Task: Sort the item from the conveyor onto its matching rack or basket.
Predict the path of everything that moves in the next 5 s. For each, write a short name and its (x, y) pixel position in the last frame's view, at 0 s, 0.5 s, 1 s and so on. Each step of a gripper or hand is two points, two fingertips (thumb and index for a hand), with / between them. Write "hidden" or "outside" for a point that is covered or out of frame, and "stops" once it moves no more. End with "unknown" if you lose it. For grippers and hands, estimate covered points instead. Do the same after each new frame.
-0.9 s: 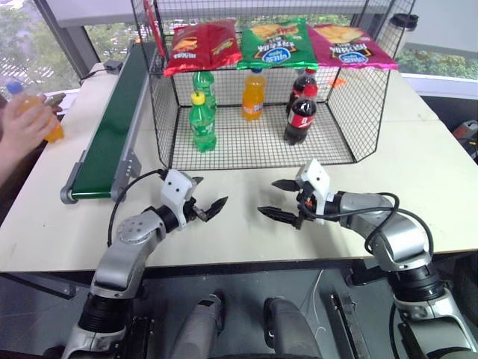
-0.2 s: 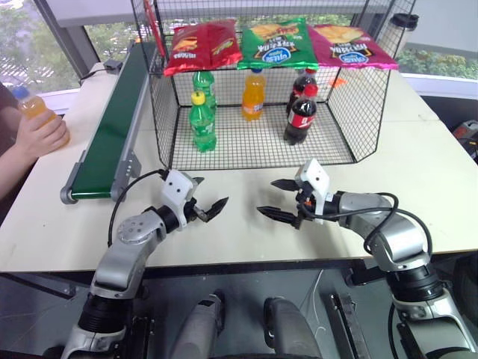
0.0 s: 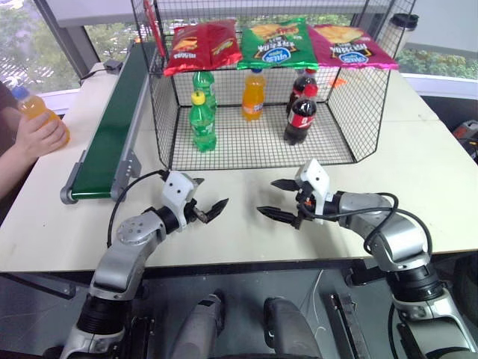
orange soda bottle with blue cap: (43, 117) (43, 115) (124, 22) (125, 35) (125, 49) (116, 64) (107, 83) (95, 108) (78, 140) (72, 153) (155, 149)
left gripper: (205, 179)/(229, 198) (205, 179)/(229, 199) (205, 180)/(229, 200) (205, 180)/(229, 200) (205, 180)/(229, 200) (186, 172)/(214, 190) (98, 164)/(135, 171) (67, 167)/(106, 166) (63, 163)/(105, 161) (69, 161)/(111, 159) (156, 157)/(189, 167)
right gripper: (270, 183)/(256, 208) (270, 183)/(256, 208) (270, 183)/(256, 208) (270, 183)/(256, 208) (270, 183)/(256, 208) (264, 181)/(252, 208) (249, 166)/(237, 197) (240, 159)/(226, 190) stops
human hand (person's right) on the left: (25, 115)/(50, 114) (22, 114)/(49, 113) (112, 10)/(132, 15) (61, 99)/(76, 102) (10, 188)/(19, 190) (12, 193)/(17, 196) (13, 194)/(18, 196) (10, 194)/(16, 197) stops
human hand (person's left) on the right: (46, 111)/(61, 119) (48, 112)/(61, 120) (55, 117)/(58, 126) (56, 119)/(58, 127) stops

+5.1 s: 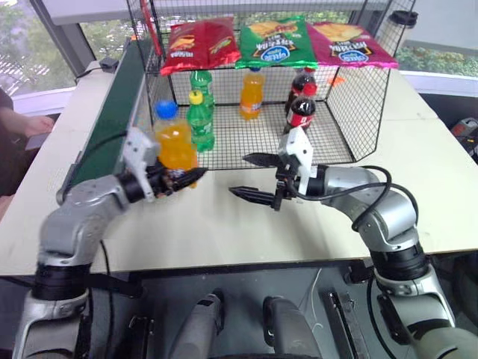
orange soda bottle with blue cap: (176, 147) (212, 163) (243, 179) (246, 177) (248, 164) (249, 128) stops
left gripper: (178, 156)/(208, 169) (213, 171)/(237, 189) (245, 187)/(262, 209) (248, 183)/(267, 204) (221, 181)/(240, 206) (193, 162)/(229, 173) (186, 165)/(224, 177) (185, 165)/(222, 176) (186, 165)/(223, 177) (191, 169)/(223, 184) (201, 174)/(227, 191)
right gripper: (243, 158)/(229, 189) (243, 157)/(228, 188) (243, 157)/(228, 185) (246, 157)/(231, 182) (249, 142)/(232, 162) (255, 116)/(235, 123) (258, 117)/(238, 123) (259, 116)/(235, 124) (267, 113)/(237, 128) (281, 133)/(259, 157) (273, 191)/(262, 219)

